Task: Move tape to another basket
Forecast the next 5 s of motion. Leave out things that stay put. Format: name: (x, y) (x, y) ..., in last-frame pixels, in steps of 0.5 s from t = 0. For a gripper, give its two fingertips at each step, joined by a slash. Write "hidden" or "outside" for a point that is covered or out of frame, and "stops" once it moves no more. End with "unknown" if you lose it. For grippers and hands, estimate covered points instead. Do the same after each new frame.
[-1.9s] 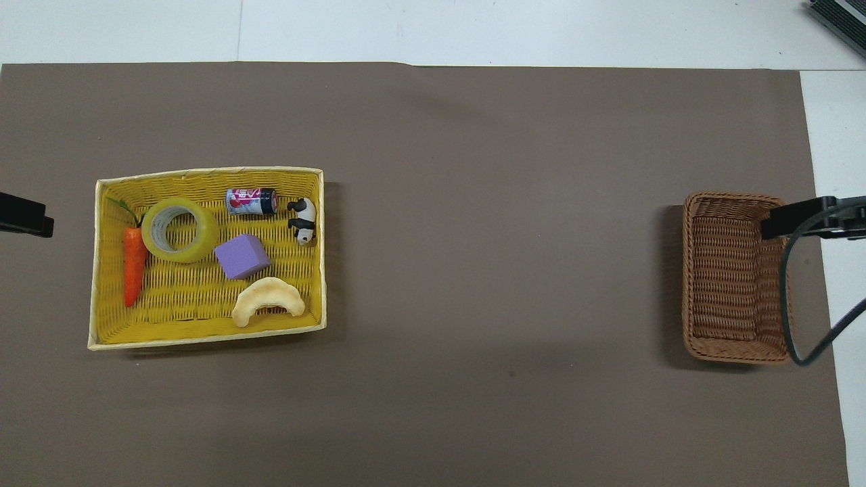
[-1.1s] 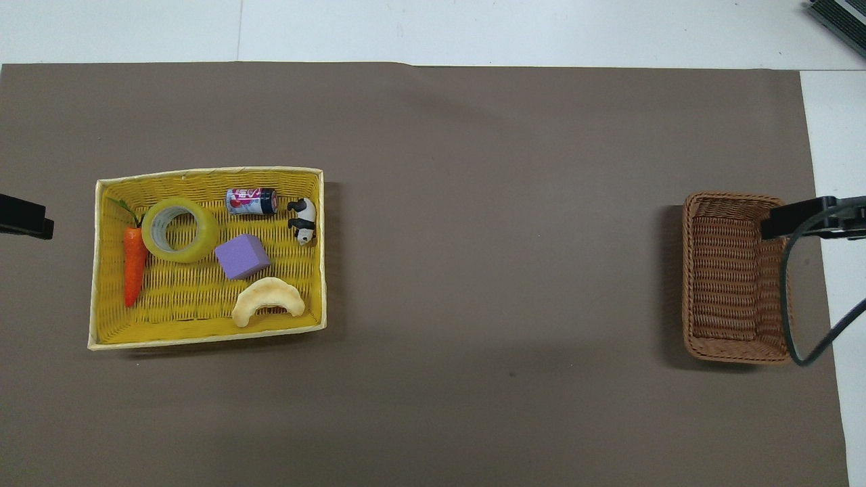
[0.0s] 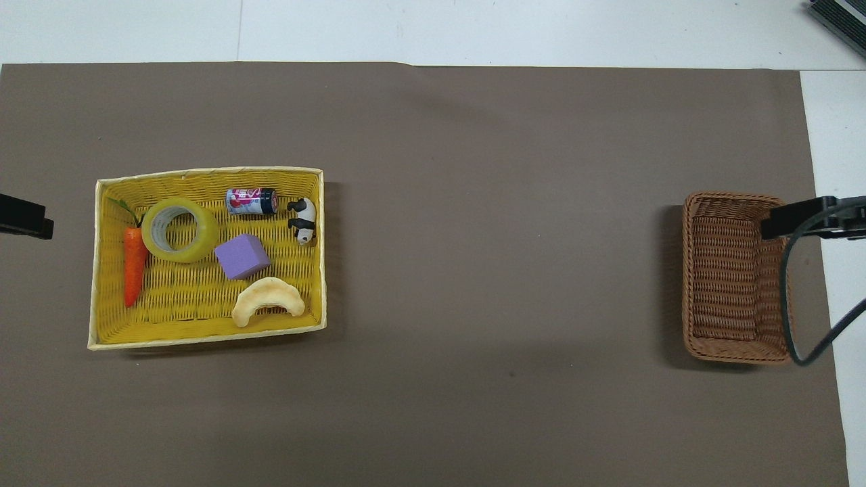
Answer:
yellow tape roll: (180, 230) (180, 230) (180, 230) (180, 230) (180, 230) (180, 230) (179, 235) (164, 218) (143, 200) (122, 199) (130, 217)
robot's left gripper: (42, 229)/outside (42, 230)/outside (76, 230)/(0, 233) (136, 236)/(75, 256) (169, 244)/(123, 277) (180, 238)/(147, 272) (165, 254)/(155, 266) (156, 240)/(149, 249) (121, 209)/(112, 218) (96, 213)/(82, 219) (98, 224)/(82, 226)
robot's right gripper: (849, 229)/(768, 229) (849, 229)/(768, 229) (849, 229)/(768, 229) (849, 229)/(768, 229) (849, 229)/(768, 229) (849, 229)/(768, 229) (849, 229)/(768, 229) (849, 229)/(768, 229) (849, 229)/(768, 229) (849, 230)/(768, 229) (793, 222)/(717, 227)

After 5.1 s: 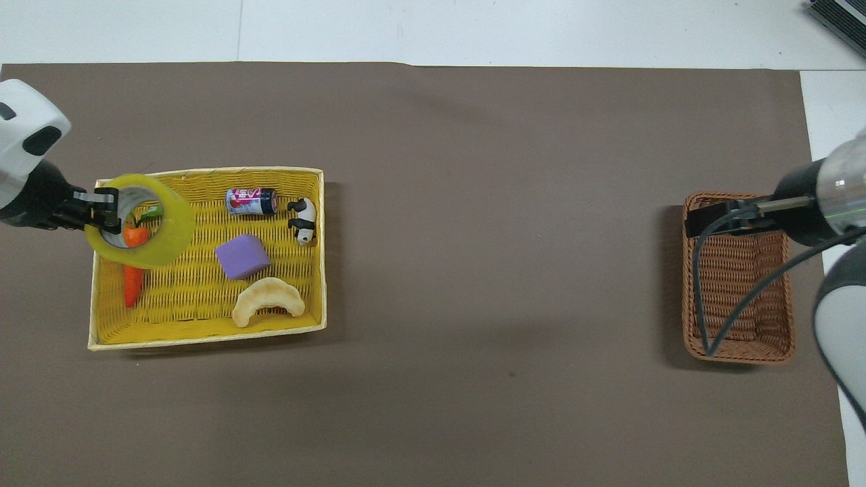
yellow tape roll: (141, 221) (201, 235) (311, 281) (440, 330) (455, 319) (463, 317) (464, 316) (470, 314) (488, 293) (548, 279) (701, 255)
robot's left gripper: (117, 225)/(101, 226) (240, 256)/(226, 254) (350, 315)/(335, 312) (415, 322)/(401, 319) (427, 315)/(413, 313) (436, 315)/(422, 314) (437, 315)/(423, 315) (440, 317)/(423, 317) (456, 309)/(393, 309) (392, 263)/(331, 271) (284, 225)/(224, 232)
robot's right gripper: (762, 221)/(690, 228) (619, 244)/(557, 233) (558, 252)/(508, 217) (550, 258)/(499, 231) (554, 287)/(508, 271) (525, 302)/(482, 286) (513, 315)/(472, 301) (504, 316)/(476, 306) (515, 312)/(488, 302) (584, 293)/(557, 282) (726, 270)/(698, 265)

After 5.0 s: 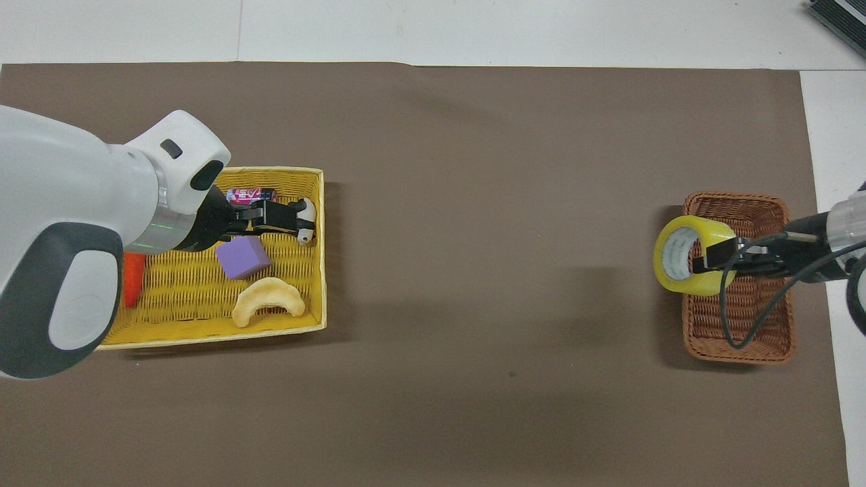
yellow tape roll: (694, 256) (739, 255) (739, 257) (734, 265) (727, 276) stops
robot's left gripper: (293, 226)/(233, 232) (194, 233)/(131, 234) (119, 246)/(48, 240) (117, 246)/(46, 240) (117, 246)/(45, 239) (117, 246)/(45, 239) (116, 246)/(45, 240) (81, 255)/(2, 249) stops
robot's right gripper: (716, 271)/(688, 266) (775, 270)/(749, 268) (770, 267)/(746, 266) (759, 280)/(735, 277) (761, 287)/(733, 284) (786, 264)/(743, 262) (794, 234)/(740, 235) (787, 252)/(714, 240) (861, 270)/(777, 252) (864, 268)/(782, 259) outside/(787, 262)

